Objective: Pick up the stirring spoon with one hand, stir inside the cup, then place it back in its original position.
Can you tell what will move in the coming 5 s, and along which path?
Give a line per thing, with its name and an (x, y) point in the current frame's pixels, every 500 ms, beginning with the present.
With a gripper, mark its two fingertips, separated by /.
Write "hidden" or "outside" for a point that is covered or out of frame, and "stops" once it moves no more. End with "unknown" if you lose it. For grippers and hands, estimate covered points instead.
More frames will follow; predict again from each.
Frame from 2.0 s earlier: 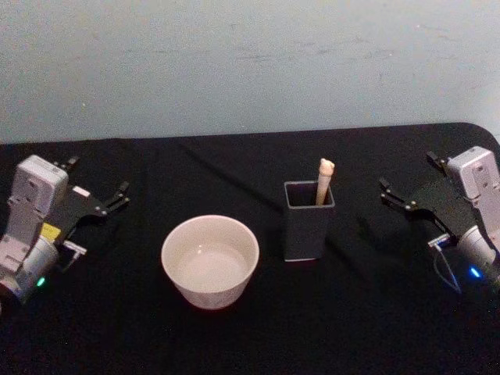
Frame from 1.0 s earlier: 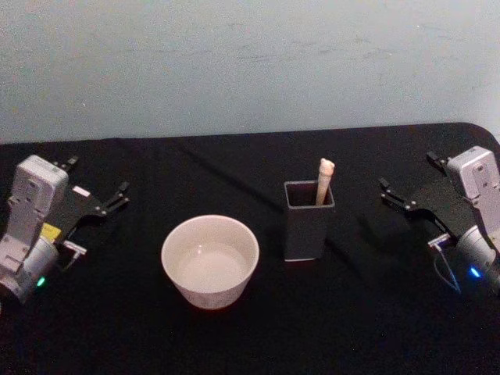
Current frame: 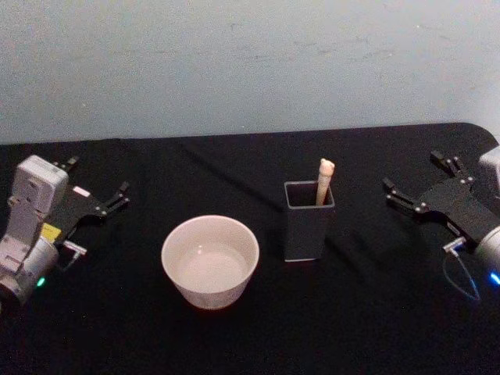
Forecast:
metal spoon with cream handle: (319, 204) (319, 204) (319, 204) (319, 204) (319, 204) (319, 204) (319, 204) (323, 202) (323, 202) (323, 181) (322, 161)
robot's right gripper: (389, 182)/(435, 156) (363, 201)/(405, 171) (328, 193)/(366, 166) (313, 184)/(351, 159) (313, 181)/(350, 157) (313, 181)/(350, 157) (318, 176)/(345, 159) (328, 171)/(338, 165) (329, 171)/(337, 166) (329, 162)/(338, 157) (334, 132)/(342, 127)

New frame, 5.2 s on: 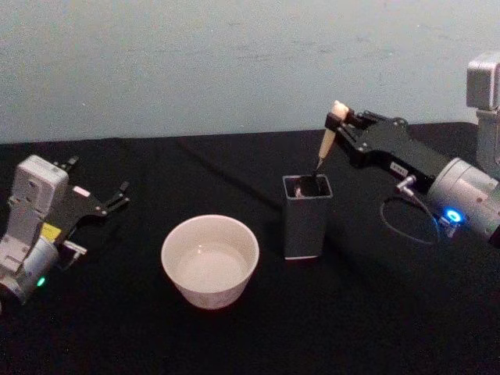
metal spoon with cream handle: (322, 152) (308, 115) (267, 133) (243, 180) (226, 224) (211, 248) (199, 248) (204, 235) (222, 226) (227, 228) (209, 246)
robot's right gripper: (334, 118)/(342, 112) (326, 75)/(336, 70) (282, 90)/(290, 84) (242, 148)/(250, 140) (229, 189)/(236, 181) (210, 218)/(217, 208) (188, 223)/(195, 214) (190, 192)/(197, 184) (211, 178)/(219, 171) (231, 196)/(238, 188) (213, 223)/(220, 213)

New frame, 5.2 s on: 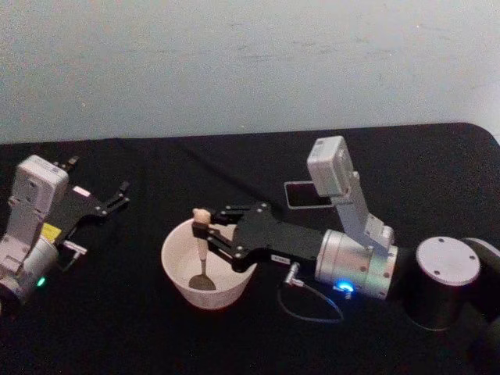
metal spoon with cream handle: (202, 254) (197, 230) (205, 214) (228, 215) (220, 241) (200, 240) (208, 229) (220, 228) (215, 243) (206, 234) (217, 218)
robot's right gripper: (199, 224)/(205, 215) (181, 209)/(187, 200) (195, 177)/(202, 170) (222, 178)/(230, 171) (216, 208)/(223, 200) (190, 209)/(198, 201) (195, 187)/(202, 179) (215, 192)/(222, 184) (205, 213)/(212, 204) (198, 198)/(206, 190) (210, 186)/(217, 179)

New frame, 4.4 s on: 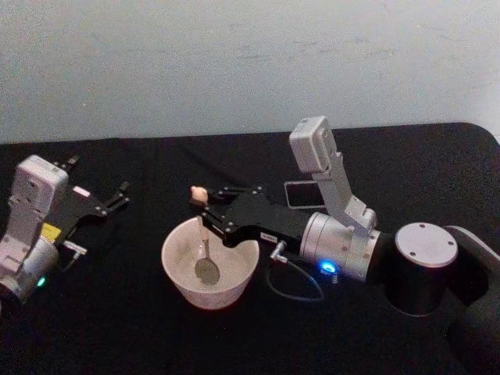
metal spoon with cream handle: (204, 237) (215, 221) (227, 205) (244, 161) (276, 136) (307, 125) (326, 139) (325, 159) (320, 176) (320, 186) (320, 193)
robot's right gripper: (196, 203)/(203, 194) (207, 188)/(215, 181) (223, 170)/(231, 163) (246, 123)/(255, 117) (284, 79)/(293, 75) (322, 81)/(331, 78) (339, 97)/(348, 93) (333, 121)/(342, 117) (326, 139)/(335, 135) (326, 156)/(335, 152) (327, 160)/(336, 157)

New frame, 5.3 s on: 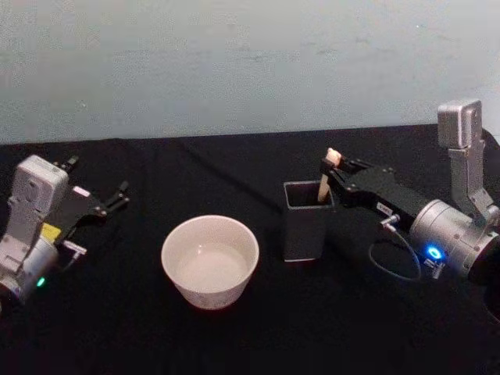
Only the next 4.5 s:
robot's right gripper: (328, 163)/(337, 159) (328, 163)/(337, 159) (323, 163)/(339, 156) (314, 167)/(348, 153) (316, 154)/(357, 138) (364, 112)/(411, 101) (368, 180)/(414, 167) stops

